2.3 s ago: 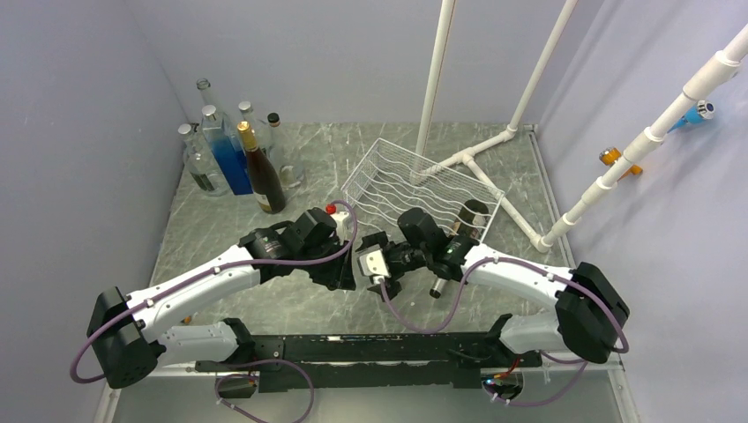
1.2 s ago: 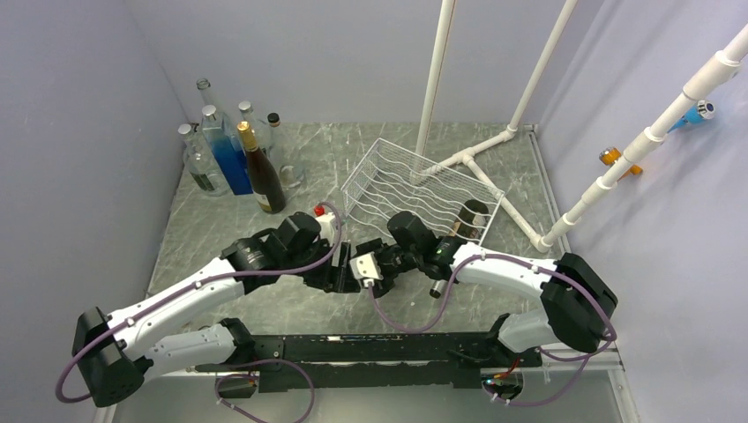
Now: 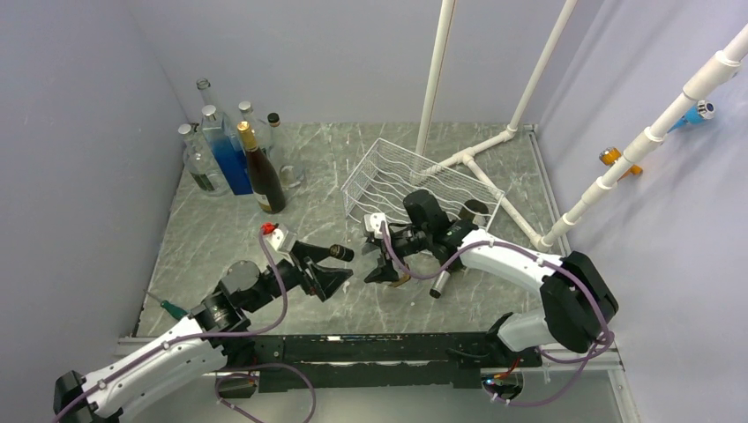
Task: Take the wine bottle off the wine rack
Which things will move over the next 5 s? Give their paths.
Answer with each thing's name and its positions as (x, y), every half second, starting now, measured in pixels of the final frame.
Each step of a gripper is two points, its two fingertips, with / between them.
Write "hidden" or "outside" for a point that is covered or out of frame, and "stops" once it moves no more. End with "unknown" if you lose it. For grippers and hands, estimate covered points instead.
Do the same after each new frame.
clear square bottle with black and gold cap: (378, 265) (376, 262) (375, 261) (374, 260) (372, 260) (371, 259) (362, 259) (347, 255) (319, 241) (290, 224) (267, 214)
robot's left gripper: (333, 251)/(352, 270) (340, 235)/(359, 259) (344, 229)/(359, 248) (350, 231)/(361, 244) (357, 231)/(361, 236) (361, 225)/(367, 231) (358, 225)/(364, 232) (347, 224)/(354, 231) (314, 203)/(323, 209) (280, 188)/(290, 192) (248, 178)/(259, 180)
robot's right gripper: (364, 279)/(360, 253) (361, 275)/(357, 250) (361, 272)/(358, 248) (361, 272)/(358, 248) (361, 272)/(357, 248) (360, 271)/(357, 244) (365, 270)/(360, 237) (373, 270)/(367, 236) stops

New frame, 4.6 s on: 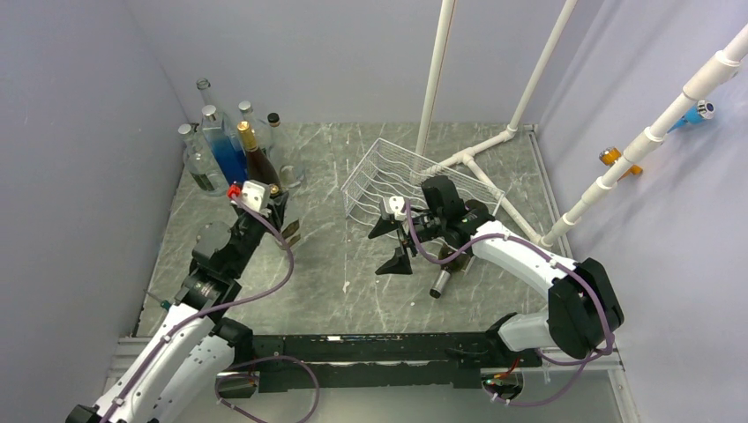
clear square bottle with black and gold cap: (284, 221) (262, 213) (241, 205) (219, 197) (207, 192) stops
robot's left gripper: (276, 187)/(286, 191) (239, 176)/(250, 177) (215, 174)/(226, 173) (199, 159)/(210, 158) (184, 153)/(195, 151) (180, 154)/(190, 152) (162, 145)/(192, 138) (146, 155)/(184, 139) (157, 181)/(188, 157) (181, 206)/(207, 180) (215, 213)/(241, 196)
robot's right gripper: (375, 272)/(369, 238) (376, 272)/(369, 238) (377, 273)/(370, 239) (378, 274)/(370, 240) (378, 274)/(370, 240) (378, 273)/(370, 239) (378, 273)/(370, 238) (378, 273)/(371, 238) (381, 272)/(374, 236) (386, 270)/(379, 234) (396, 268)/(388, 231)

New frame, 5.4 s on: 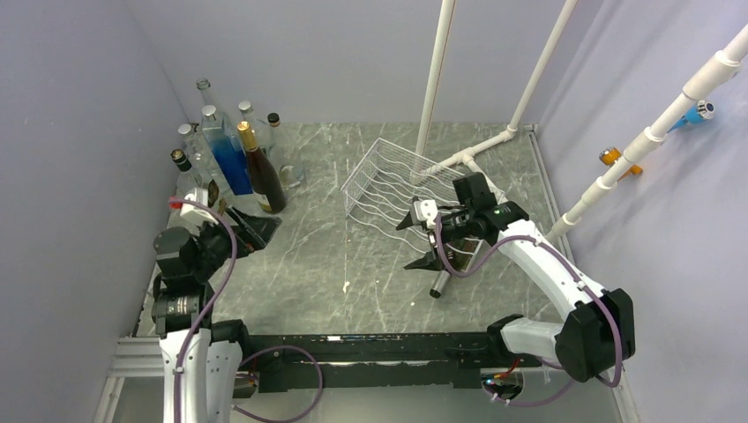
dark green wine bottle with silver neck: (459, 242) (459, 242) (459, 242) (459, 242) (459, 242) (459, 242) (459, 242) (459, 242) (459, 242) (454, 245) (442, 252)
robot's left gripper: (256, 226)/(278, 218) (297, 240)/(317, 241) (334, 253)/(354, 260) (378, 265)/(400, 276) (405, 267)/(431, 276) (420, 272)/(443, 279) (433, 277)/(452, 284) (438, 279)/(453, 283) (445, 281)/(455, 284) (443, 282)/(450, 284) (424, 285)/(430, 286)
robot's right gripper: (405, 267)/(396, 229) (410, 262)/(404, 224) (412, 243)/(414, 207) (413, 226)/(422, 192) (413, 218)/(425, 185) stops

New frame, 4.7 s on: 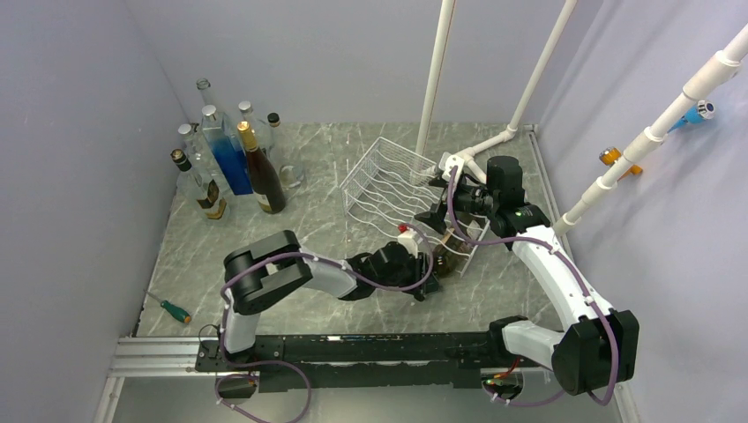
dark green wine bottle with silver neck: (450, 248) (435, 256) (418, 262) (406, 263) (396, 265) (388, 272) (382, 278) (377, 283) (375, 285) (378, 284) (382, 282)
robot's left gripper: (434, 285)/(441, 287) (416, 286)/(422, 288) (396, 289)/(402, 292) (378, 290)/(384, 294) (366, 293)/(372, 297) (355, 302)/(361, 306) (349, 301)/(355, 305) (347, 302)/(353, 305) (344, 297)/(354, 302) (338, 281)/(357, 292) (333, 260)/(351, 277)
robot's right gripper: (415, 216)/(429, 183) (415, 216)/(429, 184) (414, 219)/(426, 186) (414, 241)/(416, 204) (408, 266)/(400, 228) (391, 294)/(374, 259) (380, 300)/(363, 266) (371, 299)/(356, 273) (368, 300)/(354, 274) (367, 307)/(353, 280) (371, 303)/(359, 276)

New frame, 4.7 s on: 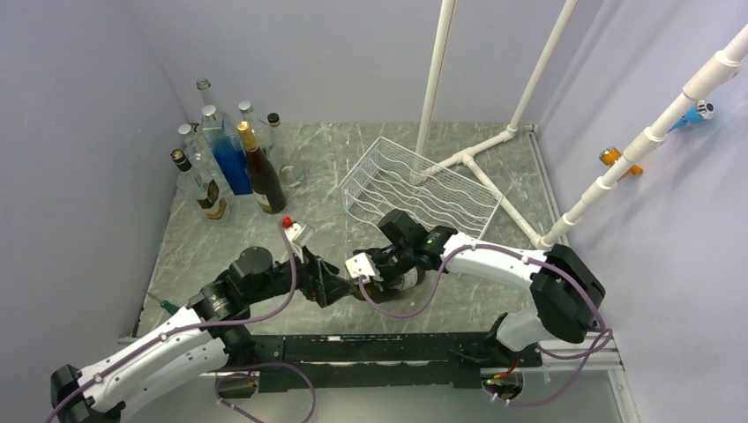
dark green wine bottle with silver neck: (381, 283) (383, 280) (387, 274) (387, 266) (388, 262) (388, 262) (386, 262) (381, 263) (374, 263) (360, 259) (343, 251)
robot's left gripper: (339, 270)/(355, 285) (326, 248)/(344, 266) (320, 238)/(337, 260) (331, 234)/(348, 256) (343, 229)/(358, 250) (356, 228)/(368, 245) (367, 227)/(372, 233) (367, 225)/(372, 231) (362, 226)/(368, 233) (353, 225)/(359, 232) (338, 217)/(346, 224)
robot's right gripper: (370, 302)/(357, 275) (372, 301)/(360, 274) (373, 293)/(364, 267) (371, 281)/(364, 255) (371, 278)/(364, 253) stops

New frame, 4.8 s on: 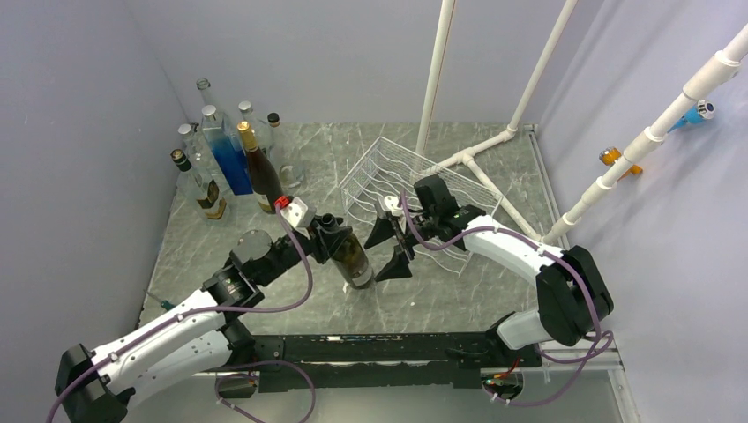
dark green wine bottle with silver neck: (349, 255) (330, 244) (310, 233) (289, 224) (261, 214) (242, 208) stops
robot's left gripper: (344, 220)/(351, 226) (326, 208)/(334, 214) (303, 199)/(312, 204) (282, 189)/(291, 193) (243, 178)/(253, 178) (219, 173)/(230, 171) (216, 172)/(229, 170) (195, 160)/(233, 154) (210, 170)/(249, 171) (251, 188)/(280, 197) (300, 210)/(324, 227)
robot's right gripper: (375, 278)/(364, 248) (375, 278)/(365, 247) (375, 278)/(365, 247) (376, 278)/(366, 247) (376, 279)/(367, 249) (377, 280)/(367, 249) (377, 279)/(367, 248) (380, 273)/(373, 239) (405, 223)/(414, 193) (432, 194)/(453, 176) (446, 186)/(469, 173)

